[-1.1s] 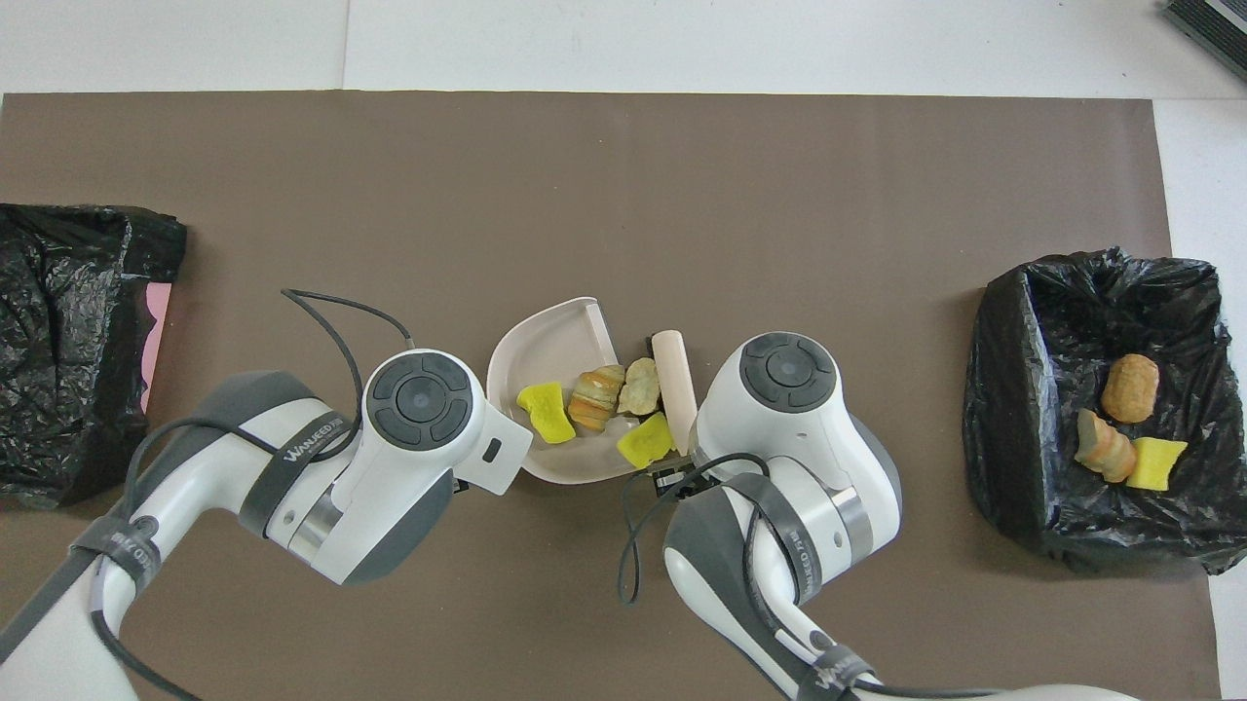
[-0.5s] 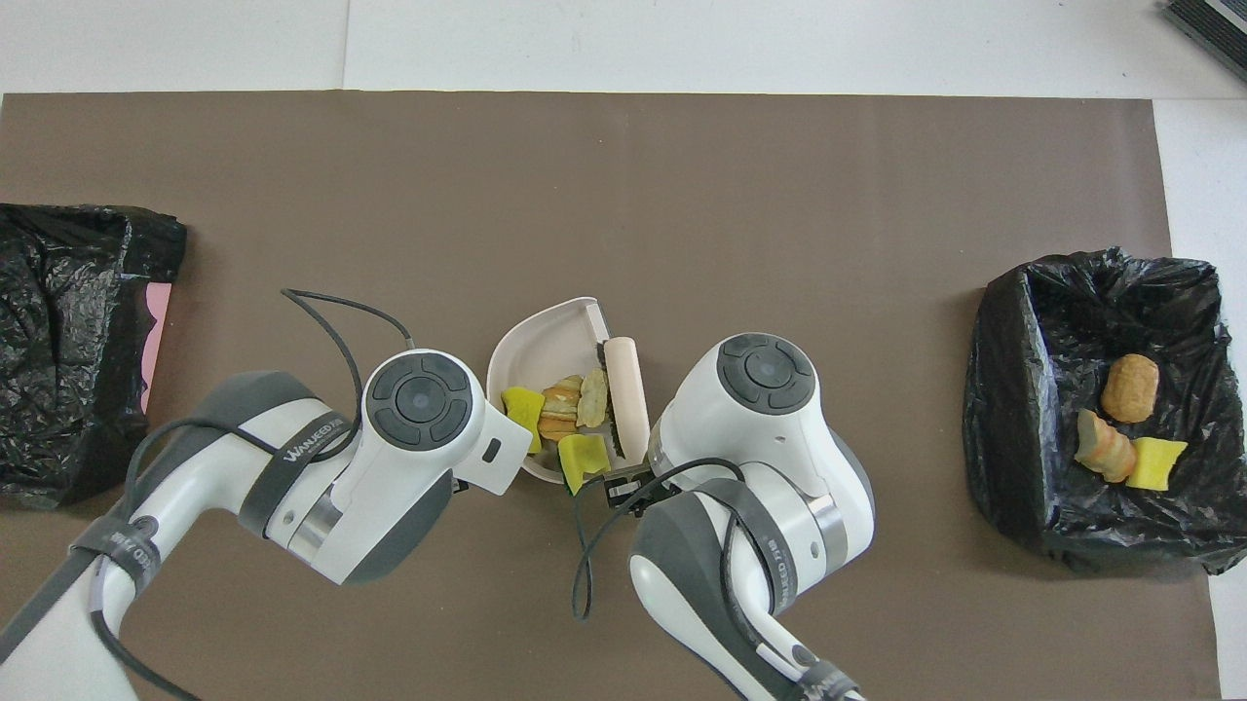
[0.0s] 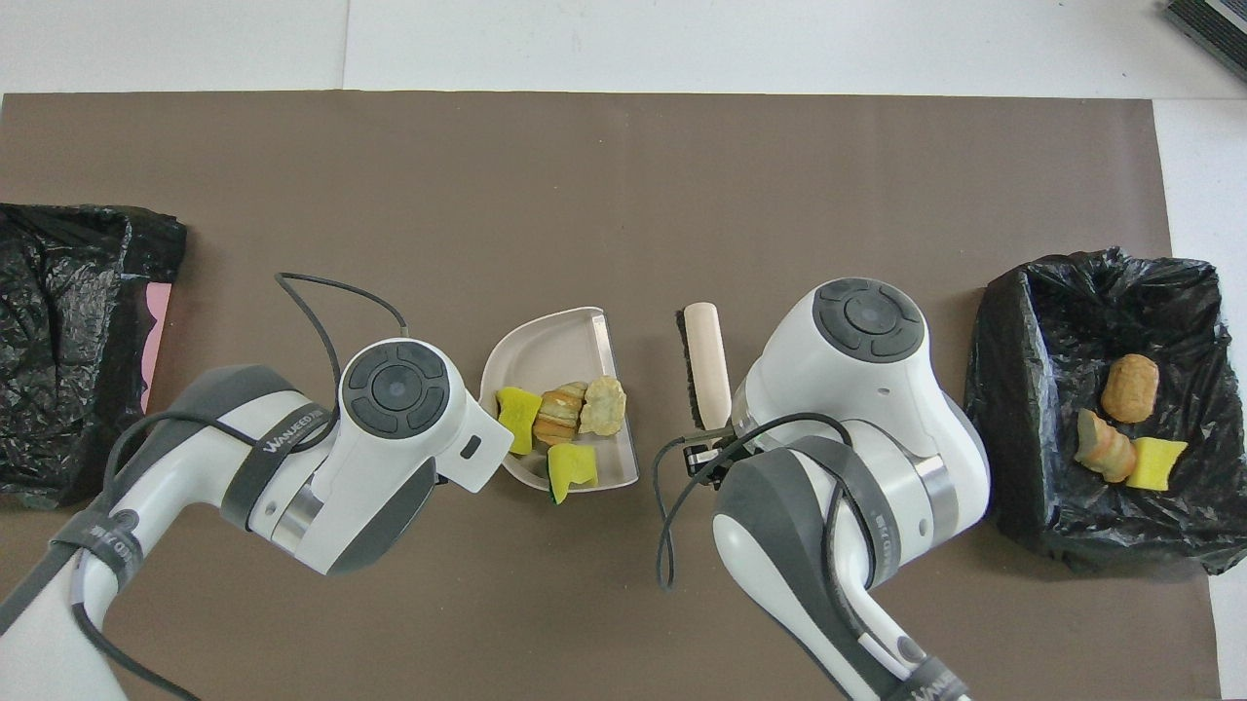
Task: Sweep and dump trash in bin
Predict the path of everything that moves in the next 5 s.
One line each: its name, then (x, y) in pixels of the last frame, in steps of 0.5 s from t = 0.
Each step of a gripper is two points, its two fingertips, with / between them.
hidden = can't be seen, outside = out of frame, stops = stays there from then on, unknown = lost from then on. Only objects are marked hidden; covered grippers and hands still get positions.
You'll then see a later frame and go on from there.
beige dustpan: (546, 403) (492, 378) (357, 334) (140, 299) (0, 306) (0, 350) hidden hidden hidden (0, 350) (62, 299)
beige hand brush: (717, 423) (705, 465) (641, 519) (557, 559) (530, 573) stops
yellow sponge scrap: (516, 417) (460, 392) (325, 351) (105, 327) hidden hidden hidden hidden hidden hidden hidden
yellow sponge scrap: (571, 467) (510, 445) (374, 408) (161, 377) (0, 372) hidden hidden (12, 411) stops
striped croissant piece: (559, 413) (503, 388) (371, 345) (155, 314) (0, 315) hidden (51, 372) stops
pale bread piece: (604, 405) (546, 383) (415, 343) (201, 306) (27, 312) hidden hidden (4, 358) stops
robot's left gripper: (433, 438)/(429, 415) (380, 411)/(378, 387) (235, 363)/(234, 337) outside outside outside outside outside outside outside outside
robot's right gripper: (738, 477)/(718, 480) (737, 517)/(715, 520) (669, 582)/(646, 584) (570, 618)/(548, 620) (545, 619)/(520, 620) (569, 592)/(491, 595) (619, 520)/(529, 529) (713, 436)/(617, 450) (889, 356)/(792, 379) (986, 330)/(884, 346) (1129, 311)/(1024, 315)

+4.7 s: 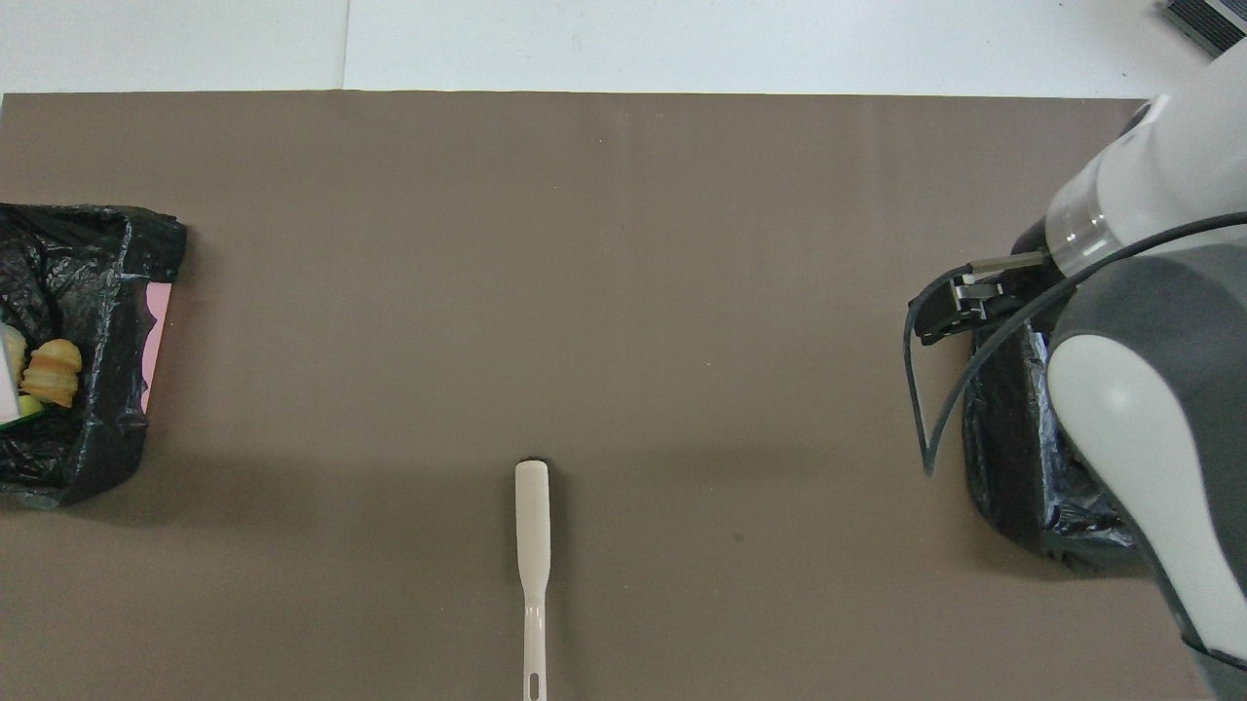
beige dustpan: (0, 350) (103, 273) (314, 248) (448, 248) (514, 246) (542, 249) stops
robot's left gripper: outside outside (239, 353)/(212, 339) (461, 356)/(436, 351) (528, 331)/(504, 329) (544, 332)/(520, 331) (558, 330)/(505, 328) (496, 302)/(415, 297) (303, 320)/(198, 310) (153, 350)/(26, 340) (109, 347)/outside
robot's right gripper: (1027, 321)/(925, 334) (1171, 310)/(1062, 310) (1206, 339)/(1095, 335) (1204, 330)/(1094, 326) (1221, 314)/(1108, 307) stops

